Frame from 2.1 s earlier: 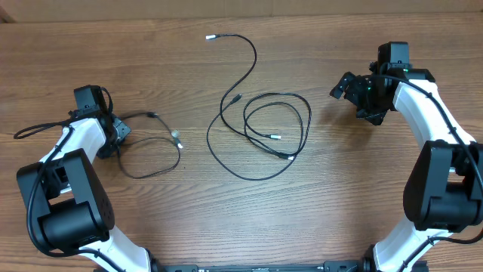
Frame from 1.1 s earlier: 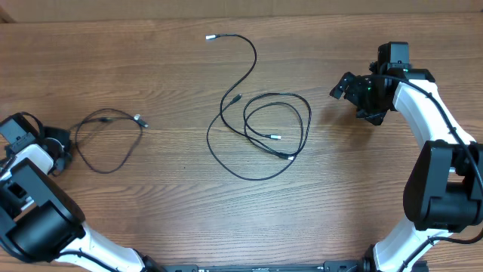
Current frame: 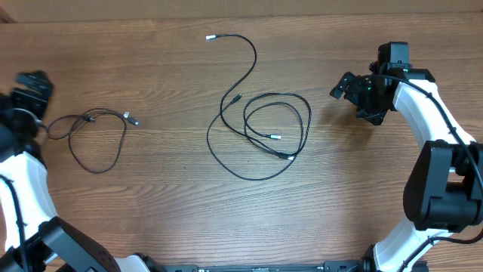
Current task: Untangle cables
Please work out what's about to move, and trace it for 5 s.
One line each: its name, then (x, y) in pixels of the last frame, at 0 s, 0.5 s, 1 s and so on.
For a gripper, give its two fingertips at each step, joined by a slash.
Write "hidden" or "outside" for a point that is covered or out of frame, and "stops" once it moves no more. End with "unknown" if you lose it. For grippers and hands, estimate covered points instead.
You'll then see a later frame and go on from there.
robot's left gripper: (47, 110)/(56, 81) (147, 131)/(147, 130) (146, 133)/(147, 132) (122, 138)/(124, 136) (127, 135)/(135, 128) (158, 128)/(166, 122) (173, 135)/(180, 131) (180, 149)/(188, 144) (220, 150)/(237, 146) (221, 149)/(252, 144) (222, 147)/(253, 141)

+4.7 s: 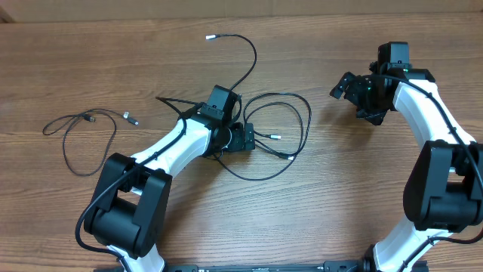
robot's left gripper: (221, 148)/(253, 142) (224, 141)/(255, 136) (226, 134)/(257, 129) (225, 135)/(256, 130) (225, 135)/(256, 130) (224, 135)/(256, 130) (224, 135)/(255, 130) (224, 135)/(255, 130) (224, 135)/(255, 130) (224, 135)/(255, 130) (240, 133)/(243, 133)

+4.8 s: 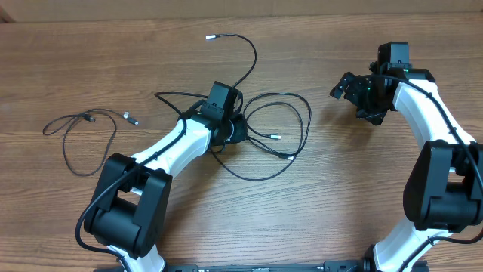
robot's left gripper: (239, 132)/(240, 132) (240, 133)/(240, 133) (240, 131)/(240, 131) (252, 132)/(254, 132) (256, 135)/(272, 136) (248, 135)/(280, 137) (248, 135)/(280, 137) (247, 134)/(279, 136) (242, 131)/(274, 133) (240, 130)/(273, 131) (245, 132)/(276, 134)

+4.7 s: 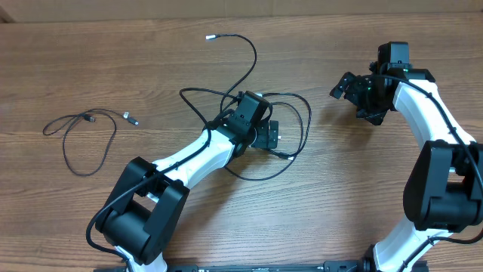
robot's left gripper: (240, 130)/(273, 132) (248, 132)/(274, 134) (253, 133)/(269, 134) (258, 134)/(264, 134) (254, 133)/(268, 134) (253, 133)/(269, 134) (252, 132)/(269, 133) (253, 134)/(266, 135) (248, 135)/(261, 135) (251, 124)/(252, 123) (250, 131)/(255, 131)

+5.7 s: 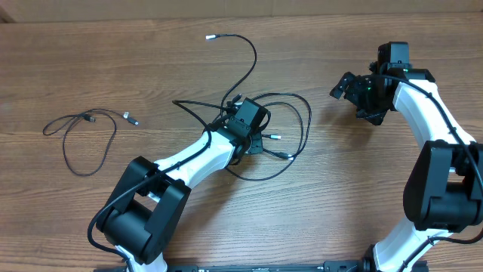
robot's left gripper: (242, 142)/(252, 141) (242, 147)/(256, 144) (246, 146)/(258, 144) (246, 147)/(260, 144) (248, 148)/(261, 145) (249, 149)/(262, 145) (250, 148)/(262, 145) (253, 148)/(260, 146) (256, 147)/(256, 147) stops

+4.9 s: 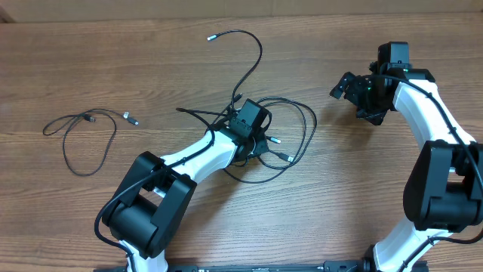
robot's left gripper: (255, 147)/(255, 147) (255, 147)/(255, 147) (250, 146)/(260, 143) (251, 146)/(251, 146) (236, 139)/(237, 139) (229, 141)/(233, 141) (253, 139)/(260, 138) (279, 148)/(290, 150) (296, 150)/(304, 154) (296, 152)/(302, 154) (299, 153)/(299, 153)

